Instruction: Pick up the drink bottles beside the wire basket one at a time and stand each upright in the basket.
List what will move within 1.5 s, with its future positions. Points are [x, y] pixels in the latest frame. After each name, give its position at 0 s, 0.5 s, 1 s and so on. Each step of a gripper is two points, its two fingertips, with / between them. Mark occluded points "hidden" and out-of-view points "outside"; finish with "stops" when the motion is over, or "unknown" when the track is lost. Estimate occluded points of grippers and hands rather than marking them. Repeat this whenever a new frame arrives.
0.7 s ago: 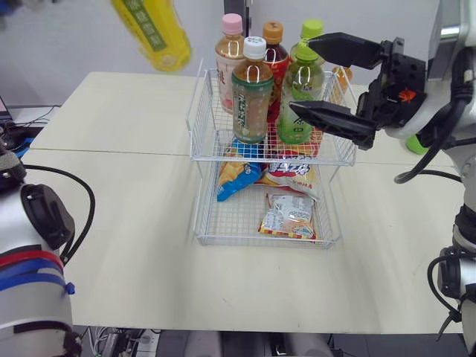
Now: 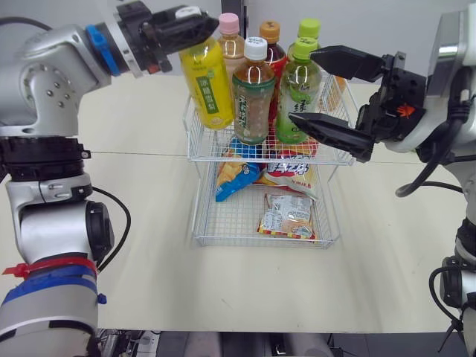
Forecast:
yellow drink bottle with white cap: [204, 74] [216, 91] stops
left gripper: [219, 22]/[205, 12] [232, 49]/[213, 31] [183, 89]/[158, 75] [133, 130]/[102, 118]
right gripper: [309, 54]/[289, 115] [314, 54]/[292, 115] [376, 78]/[349, 121] [438, 102]/[406, 127]

